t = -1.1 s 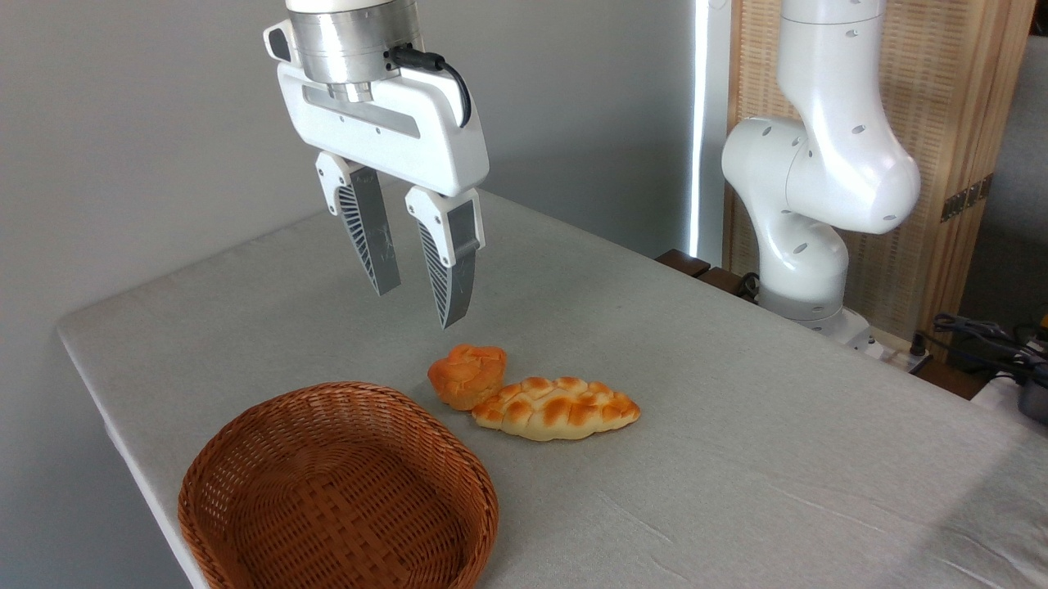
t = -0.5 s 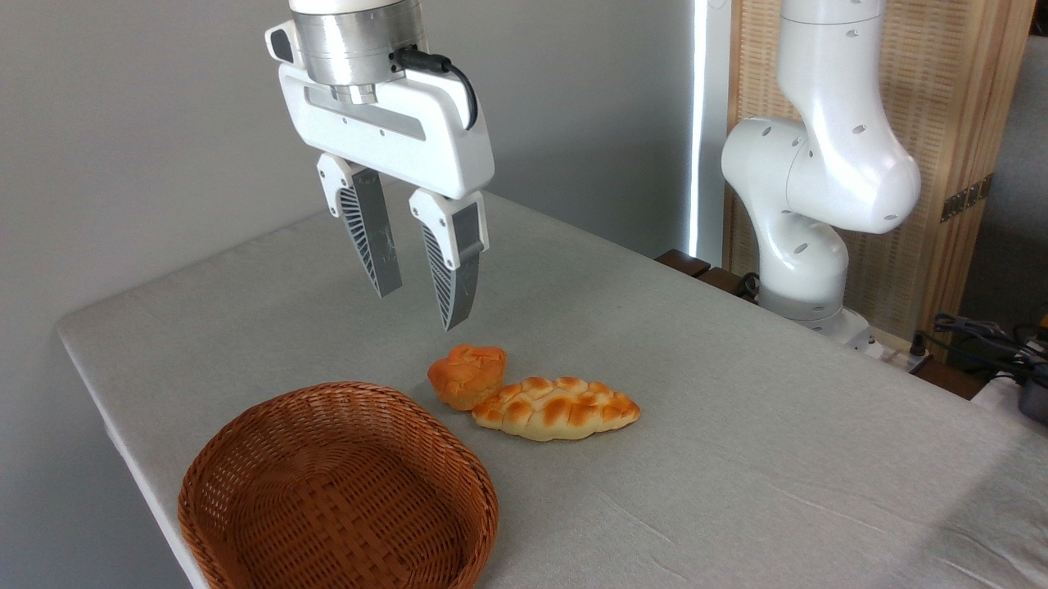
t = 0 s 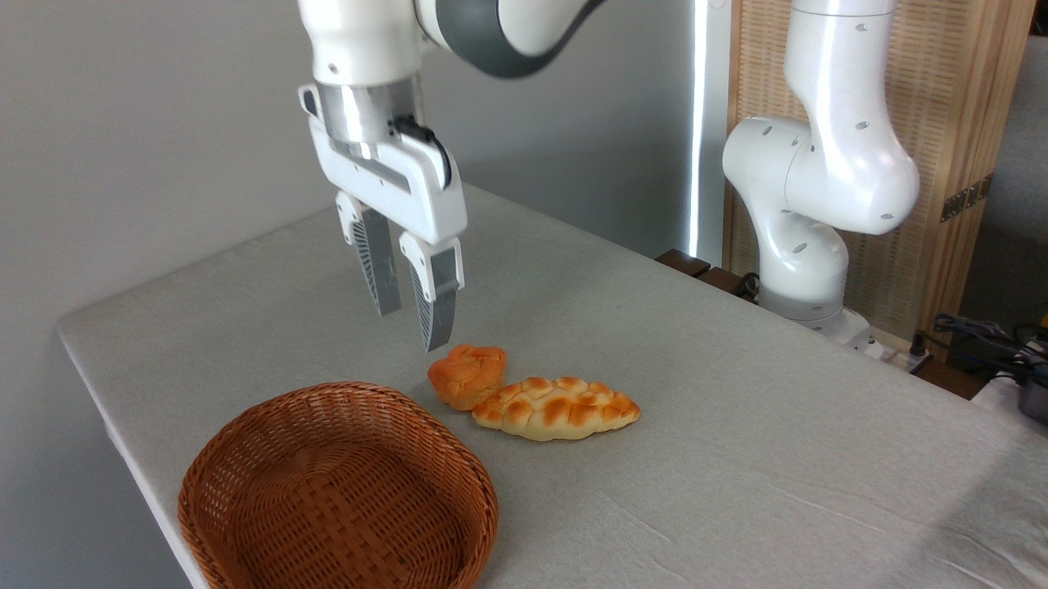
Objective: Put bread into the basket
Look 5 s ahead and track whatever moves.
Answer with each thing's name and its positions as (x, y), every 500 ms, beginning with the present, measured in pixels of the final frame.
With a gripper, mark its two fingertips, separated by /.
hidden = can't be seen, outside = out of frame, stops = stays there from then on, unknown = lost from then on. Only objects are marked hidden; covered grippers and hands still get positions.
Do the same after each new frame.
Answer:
small round orange bread bun: (468, 376) (464, 372) (464, 372) (467, 375) (422, 353) (313, 406) (312, 442) (325, 486) stops
white robot gripper with gray fingers: (388, 314)/(434, 350) (433, 348)/(469, 382) (453, 365)/(479, 390) (458, 370)/(473, 383) (420, 340)/(432, 350) (318, 389)/(329, 401) (309, 406)/(322, 429) (309, 379)/(331, 421) (337, 322)/(377, 365) (367, 275)/(423, 315) (377, 274)/(438, 311)

